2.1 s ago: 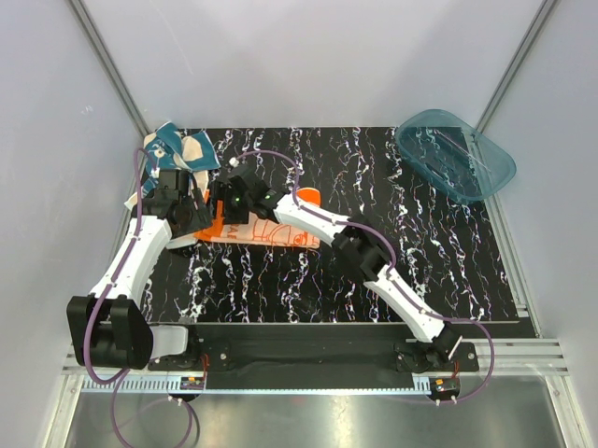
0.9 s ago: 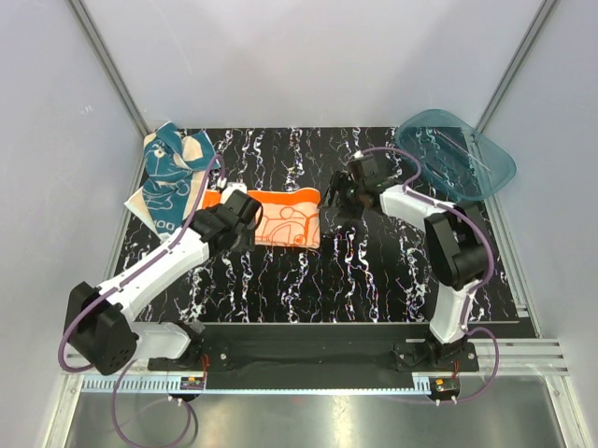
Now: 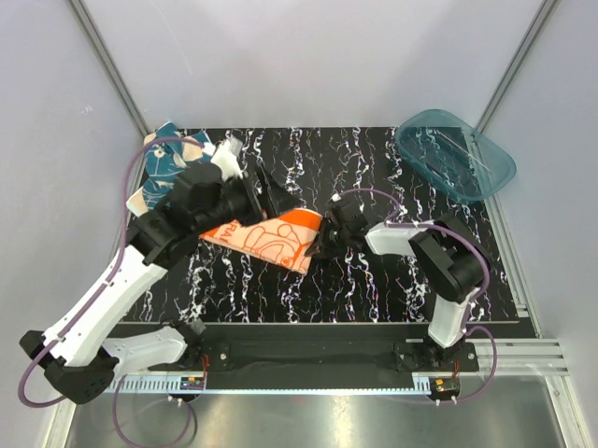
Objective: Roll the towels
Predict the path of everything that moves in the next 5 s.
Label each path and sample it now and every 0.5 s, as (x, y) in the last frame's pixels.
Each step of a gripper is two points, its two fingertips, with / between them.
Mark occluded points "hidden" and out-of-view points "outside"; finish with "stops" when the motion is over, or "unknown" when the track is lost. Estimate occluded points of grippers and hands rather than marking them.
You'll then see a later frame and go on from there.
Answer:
orange and cream towel: (263, 231) (256, 252) (256, 252) (256, 252) (261, 254) (277, 259) (284, 259) stops
robot's left gripper: (277, 209)/(302, 200) (275, 147)/(278, 129) (242, 142)/(246, 123) (258, 146)/(267, 125) (258, 188)/(278, 172) (252, 245)/(281, 242) (281, 287)/(308, 303) (297, 302)/(315, 318) (295, 311)/(310, 325) (292, 313)/(303, 326) (300, 317)/(303, 321)
robot's right gripper: (307, 254)/(308, 255) (285, 287)/(310, 292) (308, 258)/(337, 265) (304, 260)/(332, 266) (311, 267)/(314, 268) (337, 281)/(337, 281) (355, 261)/(386, 272) (372, 266)/(403, 278) stops

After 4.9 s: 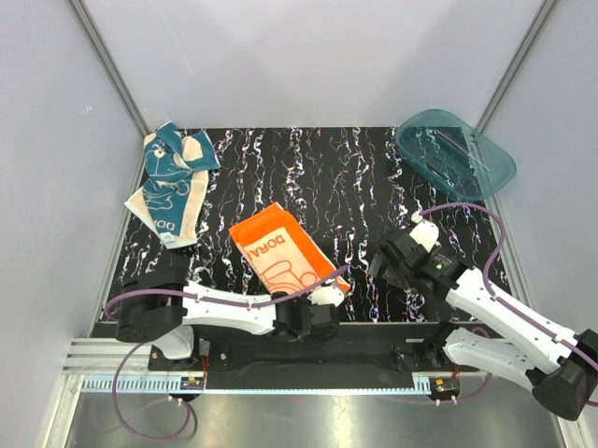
orange and cream towel: (288, 261) (286, 259) (286, 259) (287, 259) (287, 259) (284, 253) (282, 245) (281, 241) stops
robot's left gripper: (298, 318)/(301, 322) (301, 307)/(304, 309) (305, 310)/(307, 311) (302, 308)/(304, 309) (294, 304)/(296, 306) (285, 294)/(287, 294) (283, 283)/(286, 283) (283, 281)/(285, 280) (268, 281)/(285, 278) (261, 247)/(286, 256) (284, 264)/(308, 285)
robot's right gripper: (375, 268)/(405, 280) (364, 261)/(386, 268) (313, 262)/(316, 263) (320, 283)/(321, 283) (353, 249)/(357, 250) (352, 234)/(354, 234) (313, 250)/(313, 250) (306, 254)/(306, 254) (307, 250)/(307, 250) stops

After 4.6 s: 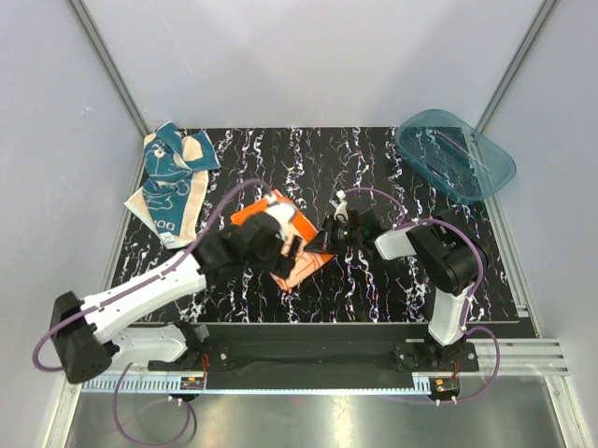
orange and cream towel: (281, 240) (281, 240) (281, 240) (293, 243) (311, 257) (315, 259) (307, 253) (302, 250) stops
robot's left gripper: (268, 250)/(294, 264) (284, 264)/(308, 286) (282, 267)/(297, 281) (299, 275)/(305, 281) (316, 296)/(322, 301) (320, 287)/(327, 289) (320, 279)/(326, 276) (317, 276)/(323, 272) (312, 277)/(323, 270) (292, 255)/(315, 255) (311, 255)/(335, 275)
robot's right gripper: (306, 248)/(306, 248) (305, 248)/(305, 248) (305, 247)/(305, 247) (323, 234)/(324, 234) (373, 200)/(388, 205) (364, 232)/(379, 239) (344, 255)/(357, 264) (323, 260)/(337, 267) (320, 259)/(323, 260) (323, 259)/(326, 260) (326, 260)/(329, 262)

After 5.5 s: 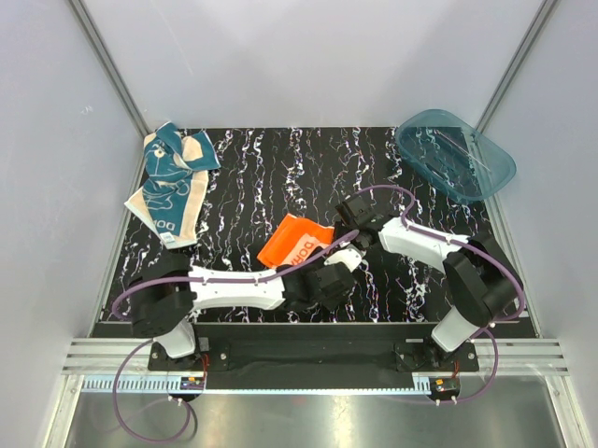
orange and cream towel: (303, 254) (305, 255) (308, 252) (312, 252) (316, 254) (314, 252) (312, 250) (312, 248) stops
robot's left gripper: (313, 271)/(334, 290) (313, 277)/(330, 290) (318, 273)/(328, 279) (319, 273)/(328, 278) (321, 275)/(328, 276) (322, 273)/(327, 271) (319, 271)/(324, 267) (311, 271)/(322, 266) (299, 255)/(319, 257) (309, 261)/(331, 278) (310, 264)/(329, 281)
robot's right gripper: (327, 263)/(331, 264) (329, 265)/(333, 266) (324, 258)/(346, 263) (357, 218)/(385, 228) (345, 245)/(367, 255) (326, 258)/(345, 267) (321, 257)/(340, 266) (322, 256)/(330, 259) (328, 255)/(335, 257) stops

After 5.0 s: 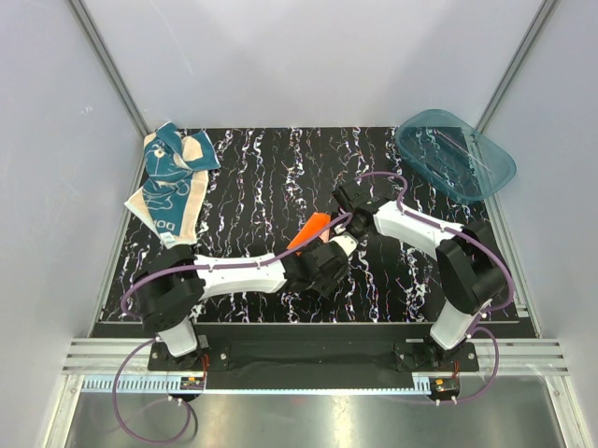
orange and cream towel: (316, 245) (314, 245) (317, 244) (329, 246) (324, 240) (319, 237) (314, 236) (309, 233) (304, 229) (357, 140) (423, 99)
robot's left gripper: (310, 264)/(328, 280) (319, 268)/(322, 270) (321, 268)/(324, 270) (320, 270)/(324, 273) (310, 261)/(313, 261) (306, 258)/(308, 256) (300, 259)/(302, 257) (295, 258)/(297, 255) (291, 258)/(297, 250) (266, 233)/(281, 229) (248, 247)/(266, 248)
robot's right gripper: (327, 256)/(333, 257) (328, 255)/(334, 256) (325, 250)/(352, 252) (366, 198)/(395, 206) (355, 219)/(378, 231) (329, 234)/(347, 243) (315, 237)/(332, 243) (302, 233)/(317, 238) (301, 230)/(306, 232) (351, 143)/(356, 147) (421, 99)/(425, 104)

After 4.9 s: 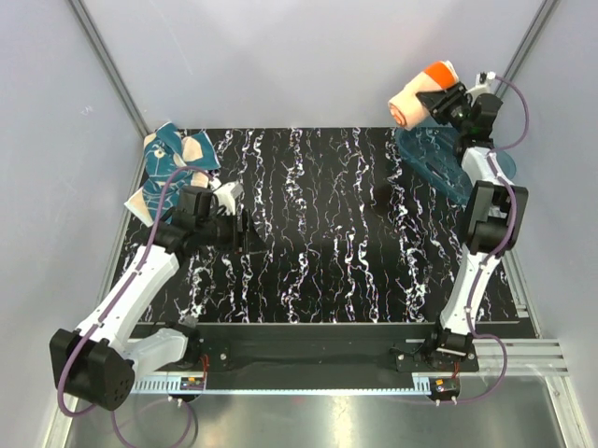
orange and cream towel: (422, 94) (424, 131) (425, 138) stops
teal and cream towel: (173, 183) (173, 183) (173, 183) (173, 183) (173, 183) (173, 183) (173, 183) (173, 183) (177, 182) (206, 186) (228, 191)
robot's left gripper: (249, 246)/(266, 247) (245, 250)/(263, 251) (244, 250)/(262, 251) (243, 250)/(262, 251) (242, 249)/(261, 251) (227, 246)/(248, 243) (168, 258)/(189, 234) (174, 265)/(189, 239) (205, 241)/(205, 241) (296, 224)/(303, 219) (269, 227)/(294, 214)
robot's right gripper: (417, 95)/(420, 100) (421, 131)/(424, 137) (423, 137)/(430, 150) (423, 134)/(433, 152) (438, 143)/(451, 163) (413, 136)/(429, 154) (334, 200)/(356, 208) (339, 218)/(363, 225) (343, 227)/(367, 234) (363, 227)/(391, 235) (356, 228)/(384, 236)

